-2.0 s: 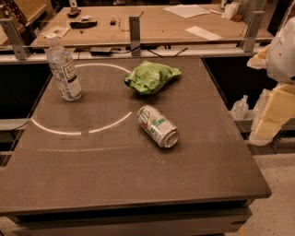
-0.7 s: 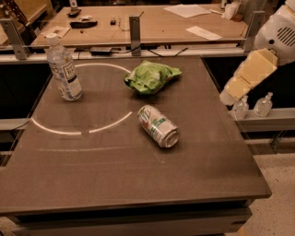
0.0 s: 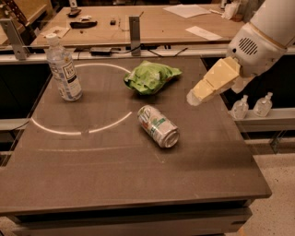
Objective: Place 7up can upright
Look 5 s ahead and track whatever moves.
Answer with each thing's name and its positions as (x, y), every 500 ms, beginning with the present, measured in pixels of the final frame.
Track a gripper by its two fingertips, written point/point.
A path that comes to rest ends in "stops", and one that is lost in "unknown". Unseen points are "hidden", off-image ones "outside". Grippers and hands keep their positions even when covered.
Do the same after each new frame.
robot gripper with yellow fingers: (190, 100)/(236, 90) (189, 98)/(236, 89) (180, 105)/(232, 98) (166, 116)/(223, 107) (153, 128)/(209, 111) (140, 136)/(195, 113) (129, 136)/(182, 111) (131, 138)/(180, 114) (138, 143)/(180, 122) (147, 144)/(178, 122) (153, 139)/(175, 120)

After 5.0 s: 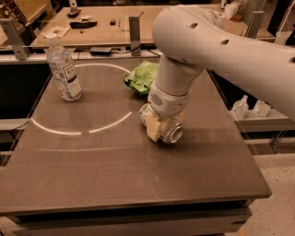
silver and green 7up can: (161, 124) (167, 114) (172, 104) (179, 95) (186, 87) (185, 85) (184, 87) (181, 93) (179, 95) (177, 97) (175, 99)
robot gripper with yellow fingers: (153, 139)/(175, 120) (158, 129)/(178, 111) (162, 119)/(182, 101) (167, 110)/(185, 93) (172, 103)/(187, 86) (171, 101)/(185, 84) (171, 103)/(183, 87) (167, 107)/(179, 90) (165, 111)/(174, 92) (163, 114)/(171, 93) (161, 116)/(169, 95)

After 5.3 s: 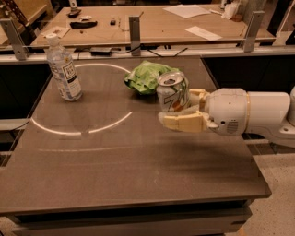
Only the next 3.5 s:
silver and green 7up can: (174, 100) (170, 108) (168, 116) (166, 126) (165, 132) (164, 137) (164, 140) (166, 143)
robot gripper with yellow fingers: (160, 118)/(168, 96) (157, 125)/(164, 103) (154, 134)/(162, 111) (154, 143)/(160, 119) (154, 150)/(159, 126) (153, 155)/(158, 130) (153, 161)/(156, 132) (154, 169)/(153, 134)

